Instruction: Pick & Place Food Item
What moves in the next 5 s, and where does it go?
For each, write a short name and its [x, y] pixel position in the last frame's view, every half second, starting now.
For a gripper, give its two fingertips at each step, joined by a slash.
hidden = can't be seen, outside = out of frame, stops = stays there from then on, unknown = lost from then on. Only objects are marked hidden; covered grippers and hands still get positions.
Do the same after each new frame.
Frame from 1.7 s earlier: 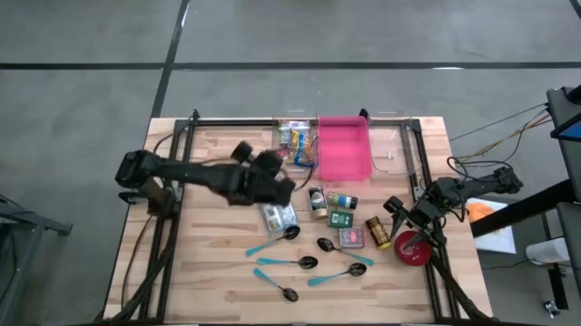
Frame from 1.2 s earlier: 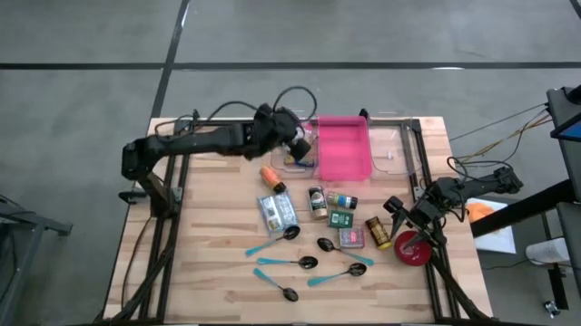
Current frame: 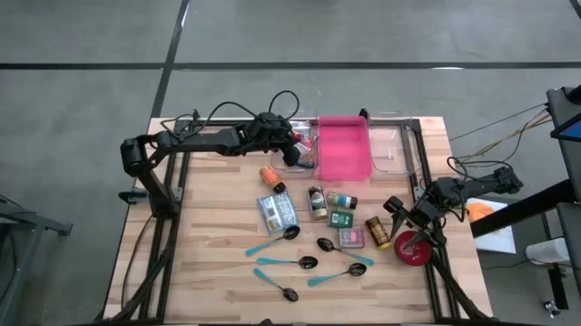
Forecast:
snack bag with red zipper: [300, 148] [298, 153] [296, 159] [294, 163] stops
robot's left gripper: [299, 139]/[299, 139] [297, 137]/[303, 146] [296, 133]/[306, 148] [290, 138]/[300, 153] [272, 171]/[276, 191] [262, 187]/[262, 207] [263, 188]/[262, 207] [262, 189]/[261, 208] [265, 192]/[264, 210] [265, 194]/[265, 211] [266, 199]/[265, 205]

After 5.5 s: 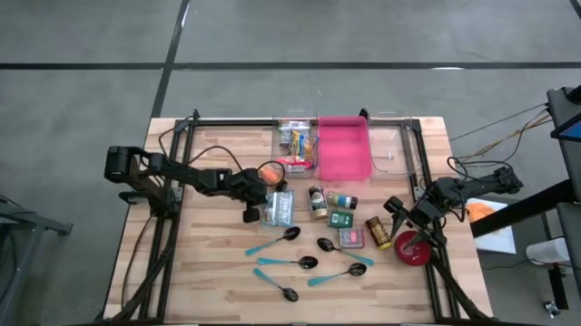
blue zip bag of silver packets: [278, 209] [281, 207] [284, 205] [288, 196] [293, 184] [299, 172] [298, 140] [300, 124] stops
robot's left gripper: [267, 200]/[267, 200] [270, 196]/[270, 197] [273, 194]/[273, 194] [280, 188]/[280, 188] [286, 184]/[286, 184] [289, 158]/[289, 158] [288, 123]/[288, 123] [290, 109]/[290, 109] [293, 114]/[293, 114] [292, 118]/[293, 119] [290, 116]/[298, 125]

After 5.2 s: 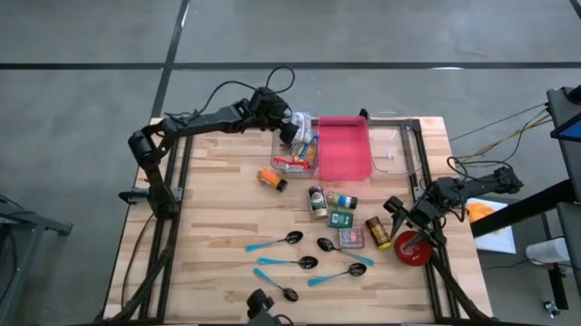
robot's left gripper: [287, 117]/[298, 128] [278, 128]/[290, 139] [267, 136]/[280, 147] [267, 131]/[280, 143] [275, 137]/[284, 156] [280, 165]/[284, 187] [280, 174]/[278, 195] stops

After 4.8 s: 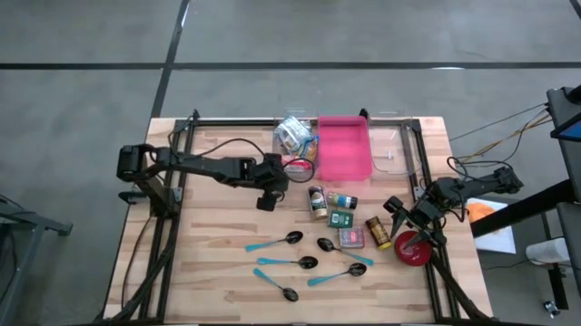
robot's left gripper: [284, 173]/[281, 192] [276, 174]/[279, 194] [274, 175]/[278, 194] [276, 182]/[280, 201] [280, 187]/[280, 207] [279, 190]/[278, 210] [280, 192]/[279, 211] [279, 195]/[279, 207] [280, 195]/[279, 207] [290, 191]/[290, 203] [305, 179]/[308, 192]

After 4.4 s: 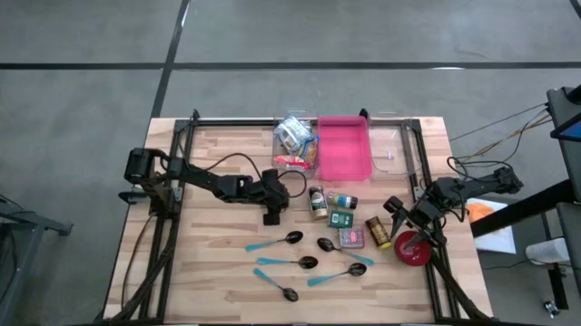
orange spice jar with black lid: hidden hidden [313, 172] [320, 167] [328, 162] [336, 156] [336, 158] [338, 161] [342, 164] stops
robot's left gripper: [287, 193]/[287, 204] [303, 181]/[306, 193] [317, 165]/[321, 177] [339, 149]/[347, 160] [340, 141]/[349, 148] [339, 144]/[349, 150] [338, 146]/[347, 152] [336, 146]/[347, 154] [336, 147]/[347, 154] [340, 146]/[350, 156] [334, 149]/[343, 161]

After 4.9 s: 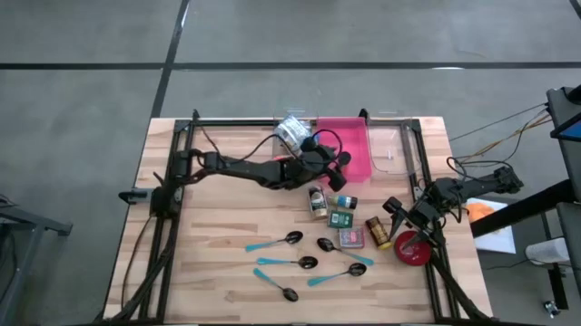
robot's left gripper: [337, 147]/[346, 159] [318, 154]/[324, 168] [276, 166]/[279, 181] [243, 174]/[245, 189] [233, 175]/[234, 190] [235, 180]/[236, 195] stops

